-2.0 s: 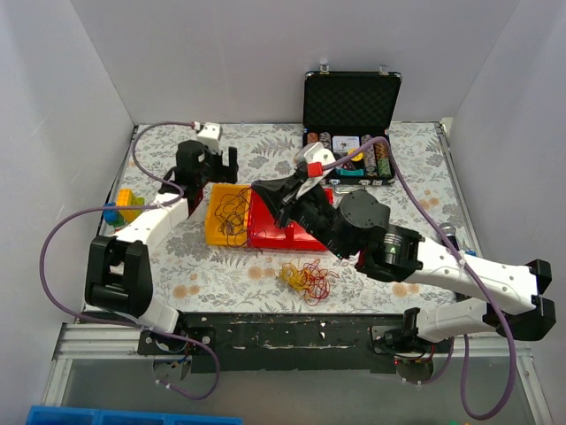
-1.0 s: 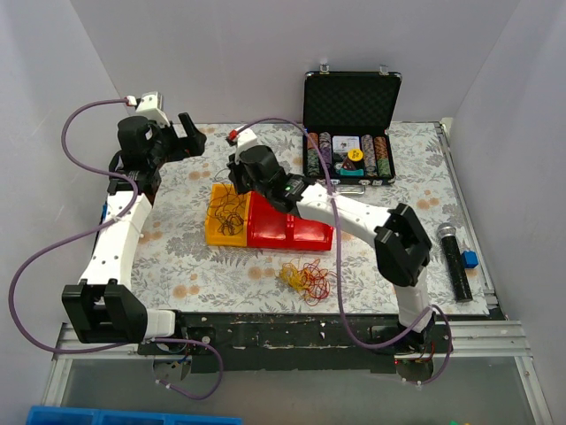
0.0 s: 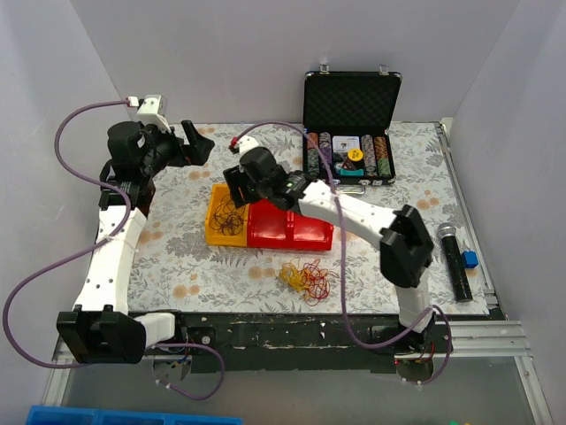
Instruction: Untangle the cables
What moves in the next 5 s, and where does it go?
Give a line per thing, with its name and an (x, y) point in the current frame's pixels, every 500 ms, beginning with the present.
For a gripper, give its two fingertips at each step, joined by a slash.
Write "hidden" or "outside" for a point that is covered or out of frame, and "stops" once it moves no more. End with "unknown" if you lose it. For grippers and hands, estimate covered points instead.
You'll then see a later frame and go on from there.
yellow cable: (294, 277) (294, 277) (294, 277) (294, 277) (294, 276) (294, 271) (299, 258) (280, 223) (260, 191) (242, 193) (210, 185)
red cable: (314, 282) (314, 282) (314, 282) (314, 282) (313, 282) (310, 283) (305, 285) (299, 281) (298, 280) (286, 279) (252, 278)
robot's left gripper: (184, 141)/(214, 142) (264, 211)/(283, 230) (281, 262)/(295, 277) (292, 259)/(301, 265) (296, 261)/(297, 262) (295, 255)/(296, 256) (304, 196)/(305, 197) (222, 64)/(224, 65) (209, 22)/(212, 23) (192, 19)/(195, 20) (156, 19)/(160, 21)
robot's right gripper: (233, 196)/(251, 186) (306, 249)/(323, 242) (322, 260)/(337, 257) (319, 265)/(333, 262) (308, 280)/(322, 275) (304, 280)/(305, 280) (306, 294)/(306, 294) (303, 296)/(303, 296) (308, 300)/(308, 300) (313, 273)/(318, 271) (281, 285)/(303, 270)

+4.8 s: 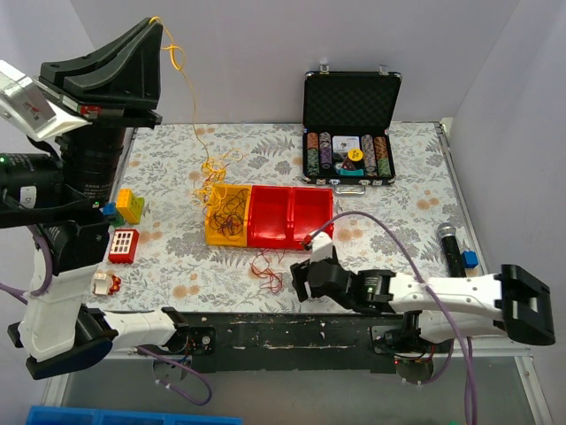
yellow cable: (210, 177) (209, 202) (221, 205) (179, 198) (199, 206) (208, 210) (212, 211) (222, 211) (210, 209) (221, 214) (224, 213)
red cable: (267, 274) (223, 286) (257, 267) (225, 257) (222, 262) (217, 262) (213, 279) (238, 276) (211, 272) (233, 281) (252, 271)
robot's left gripper: (160, 17)/(163, 19) (157, 22)/(161, 24) (120, 30)/(124, 32) (134, 39)/(138, 41) (159, 54)/(162, 57) (162, 58)/(165, 60) (161, 60)/(164, 62) (162, 62)/(166, 65) (165, 64)/(168, 66) (160, 62)/(164, 64) (158, 55)/(161, 57)
robot's right gripper: (293, 282)/(315, 270) (256, 281)/(273, 268) (277, 262)/(277, 262) (297, 201)/(297, 201) (289, 152)/(289, 152) (297, 143)/(297, 143) (305, 158)/(305, 158) (308, 195)/(309, 195) (293, 205)/(316, 198) (259, 272)/(274, 251) (228, 245)/(245, 223)

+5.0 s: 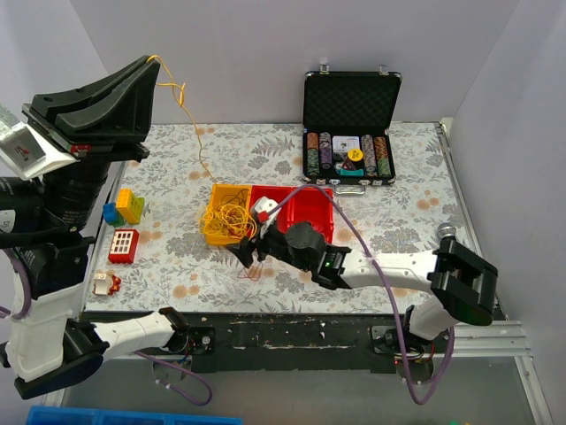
yellow cable: (225, 212) (208, 199) (177, 196) (115, 234) (150, 189) (173, 229) (171, 219) (230, 223) (183, 235) (222, 218) (220, 243)
red cable: (253, 270) (245, 263) (262, 293) (271, 313) (252, 278) (287, 220) (306, 210) (310, 226) (310, 231) stops
robot's left gripper: (157, 54)/(161, 56) (116, 40)/(120, 43) outside outside (73, 29)/(79, 31) (129, 67)/(133, 70) (133, 75)/(138, 78) (136, 77)/(140, 80) (138, 79)/(142, 82) (139, 82)/(143, 85) (142, 84)/(146, 87)
robot's right gripper: (227, 244)/(243, 224) (235, 236)/(235, 236) (271, 275)/(271, 275) (302, 286)/(302, 286) (292, 201)/(292, 201) (311, 163)/(311, 163) (315, 159)/(315, 159) (324, 171)/(324, 171) (319, 204)/(319, 204) (290, 199)/(313, 189) (277, 217)/(294, 199)

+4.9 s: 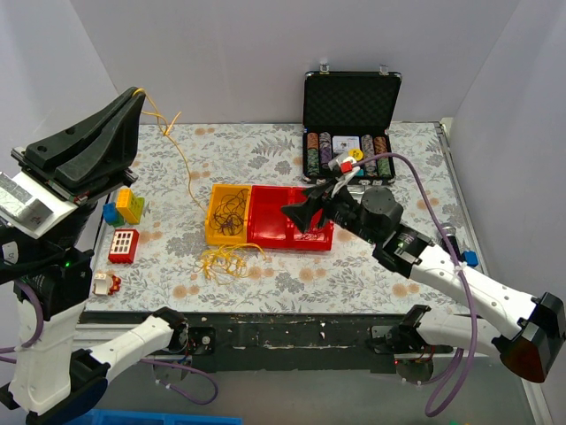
yellow cable: (221, 251) (217, 224) (217, 224) (204, 230) (213, 234) (215, 229) (221, 230) (245, 248) (267, 281) (250, 297) (237, 306)
robot's left gripper: (141, 84)/(145, 87) (144, 85)/(148, 88) (143, 85)/(147, 88) (140, 87)/(144, 90) (140, 86)/(143, 89) (139, 86)/(143, 89) (117, 82)/(121, 85) (111, 19)/(116, 21) (105, 5)/(109, 7) (111, 82)/(115, 85) (219, 167)/(221, 169)
robot's right gripper: (281, 207)/(300, 191) (256, 236)/(269, 213) (247, 222)/(257, 201) (253, 213)/(253, 213) (244, 237)/(252, 210) (240, 237)/(240, 237) (249, 234)/(249, 234) (266, 262)/(266, 262) (274, 273)/(280, 268) (270, 270)/(287, 255) (276, 305)/(291, 288)

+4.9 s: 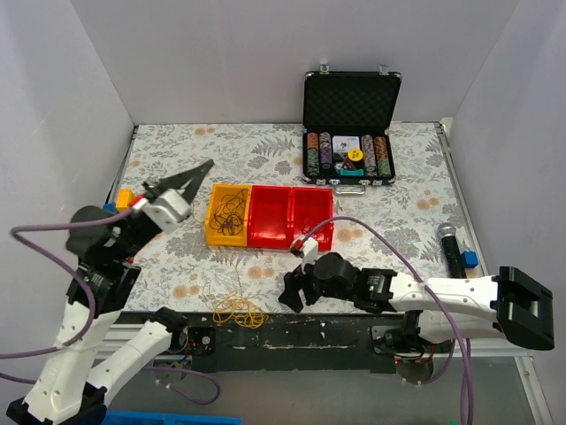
yellow cable: (237, 306) (238, 306) (237, 304) (228, 301) (227, 300) (226, 300) (225, 300) (225, 300) (225, 301) (225, 300) (231, 288)
robot's left gripper: (214, 158)/(215, 160) (178, 128)/(180, 129) (181, 170)/(183, 171) (184, 187)/(186, 188) (185, 182)/(186, 184) (180, 176)/(182, 177) (176, 188)/(178, 189) (168, 190)/(191, 212) (205, 248)/(210, 280) (211, 270)/(210, 288) (215, 255)/(215, 256)
robot's right gripper: (278, 298)/(293, 283) (250, 318)/(262, 297) (268, 289)/(268, 289) (301, 263)/(301, 263) (276, 209)/(276, 209) (262, 217)/(282, 204) (246, 301)/(256, 277) (235, 313)/(242, 295) (237, 303)/(237, 303) (238, 303)/(238, 303) (240, 295)/(240, 295)

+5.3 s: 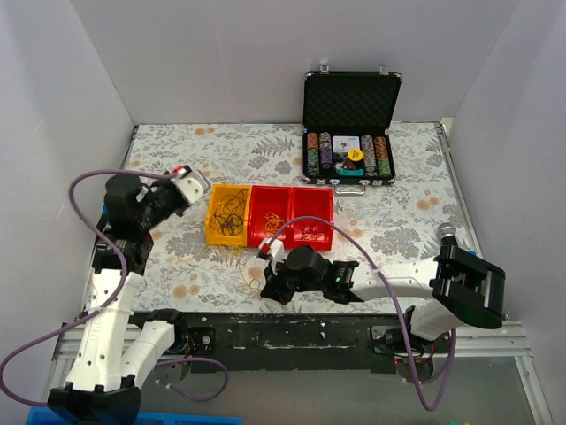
yellow cable: (243, 266) (198, 144) (177, 132) (187, 144) (195, 146) (237, 175) (269, 206) (271, 213) (274, 206) (272, 201) (272, 210)
robot's left gripper: (202, 178)/(204, 179) (132, 70)/(135, 72) (129, 51)/(133, 53) (136, 85)/(140, 87) (154, 89)/(157, 92) (205, 91)/(207, 93) (257, 116)/(259, 118) (256, 131)/(257, 132) (252, 117)/(254, 119) (253, 113)/(254, 115) (254, 136)/(256, 137)
robot's right gripper: (260, 294)/(260, 294) (283, 300)/(283, 300) (265, 251)/(265, 251) (267, 177)/(267, 177) (267, 209)/(279, 202) (291, 180)/(309, 171) (318, 197)/(336, 191) (327, 202)/(345, 198) (328, 205)/(344, 201) stops

